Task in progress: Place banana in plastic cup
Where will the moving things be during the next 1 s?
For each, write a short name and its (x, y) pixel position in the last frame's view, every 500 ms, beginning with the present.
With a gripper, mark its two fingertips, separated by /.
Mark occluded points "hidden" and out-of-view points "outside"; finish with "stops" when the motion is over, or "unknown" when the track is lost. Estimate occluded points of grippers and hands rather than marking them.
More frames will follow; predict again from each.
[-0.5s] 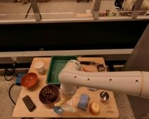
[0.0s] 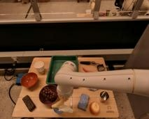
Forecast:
robot's right gripper: (65, 101)/(62, 100) (63, 102)/(59, 101) (66, 104)/(55, 100)

